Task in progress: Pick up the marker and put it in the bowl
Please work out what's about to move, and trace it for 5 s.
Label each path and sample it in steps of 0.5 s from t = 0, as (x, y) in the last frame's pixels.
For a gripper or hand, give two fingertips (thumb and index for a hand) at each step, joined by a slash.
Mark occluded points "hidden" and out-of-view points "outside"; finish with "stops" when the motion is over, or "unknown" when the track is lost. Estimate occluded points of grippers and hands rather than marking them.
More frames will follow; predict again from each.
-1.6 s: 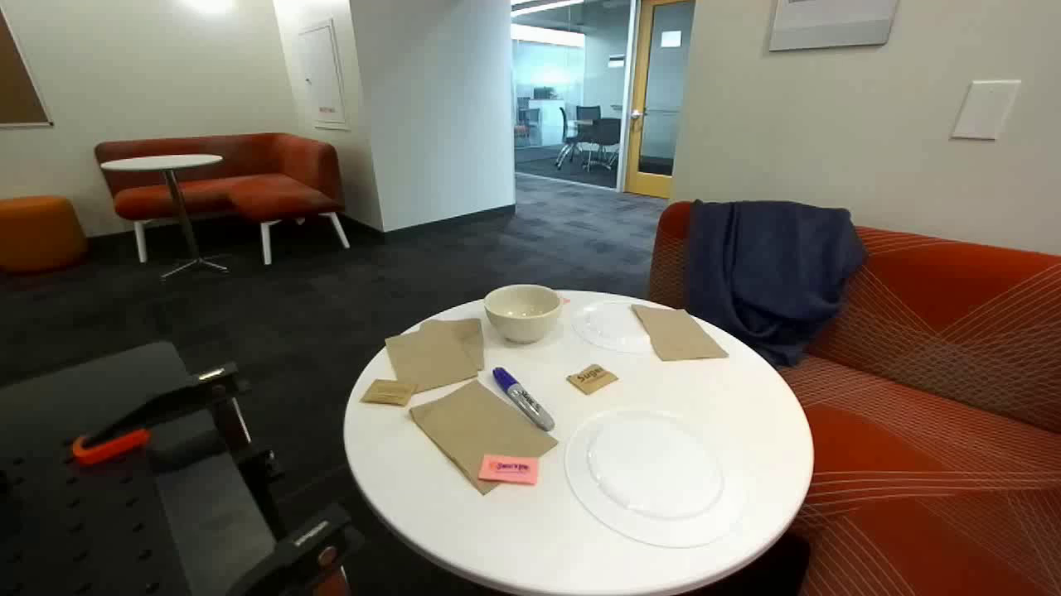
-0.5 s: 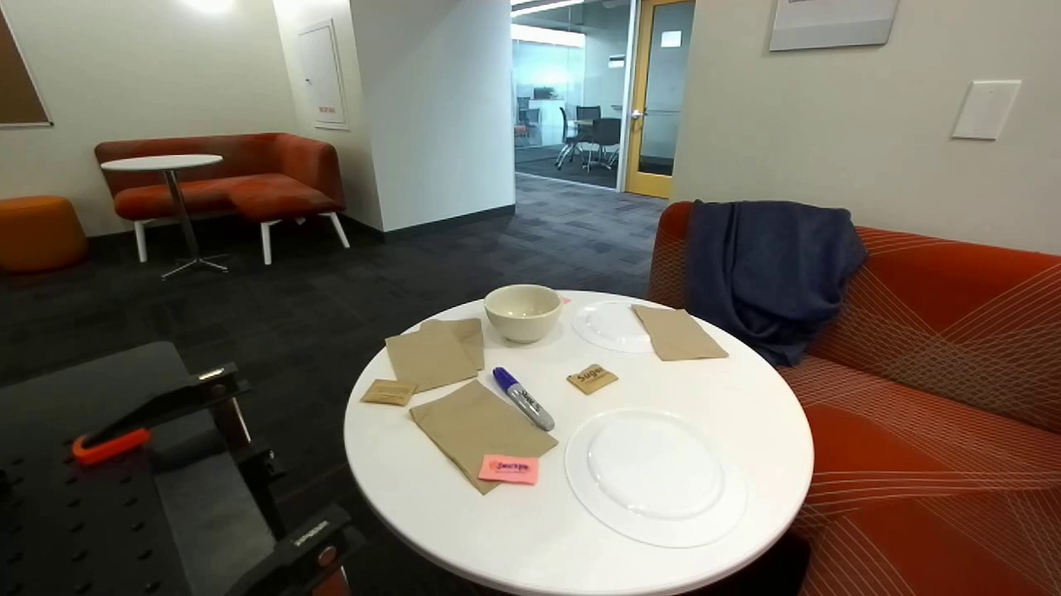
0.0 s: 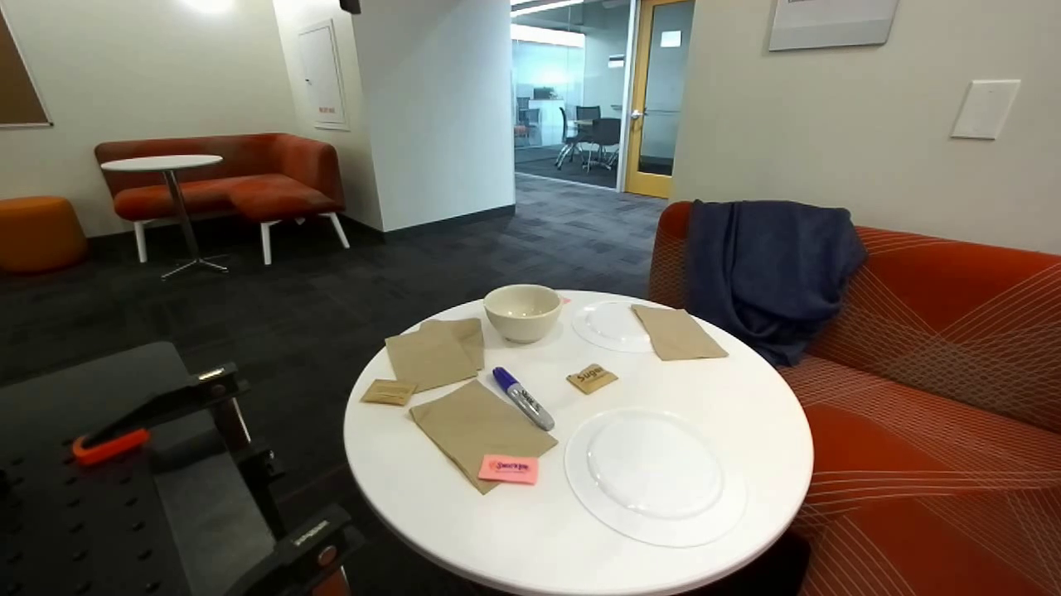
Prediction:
gripper: outside/(358, 12) (489, 114)/(403, 119) (493, 204)/(412, 209) (494, 236)/(411, 239) (499, 241)/(418, 248) (520, 267)/(445, 279) (525, 317)/(454, 332) (532, 346)/(466, 362) (537, 361)/(478, 380) (536, 379)/(483, 396) (528, 391)/(500, 401)

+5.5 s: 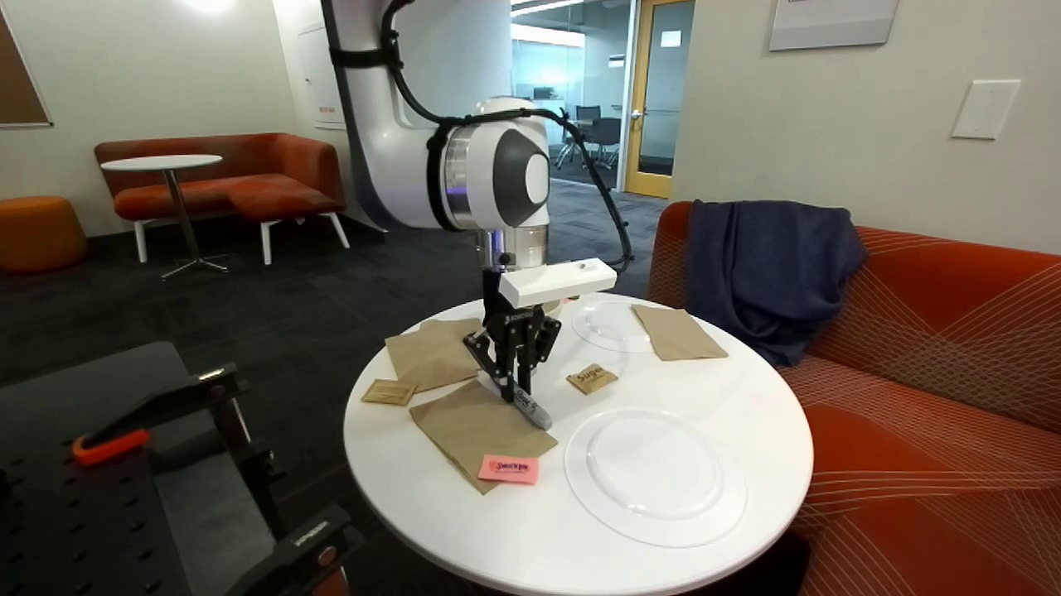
gray marker with blue cap: (522, 401) (517, 382) (514, 333) (502, 273) (498, 244) (507, 241) (518, 252) (522, 271) (520, 293) stops
passerby's hand: outside outside (75, 180)/(65, 189) (224, 170)/(218, 180) (377, 153)/(374, 162) outside outside (653, 141)/(648, 147) outside outside outside
gripper: (523, 393)/(509, 398) (519, 379)/(505, 383) (517, 326)/(501, 330) (507, 260)/(492, 264) (500, 226)/(486, 230) (509, 229)/(496, 232) (524, 237)/(511, 240) (526, 259)/(514, 261) (527, 276)/(511, 278) (541, 265)/(500, 274) (530, 244)/(479, 256)

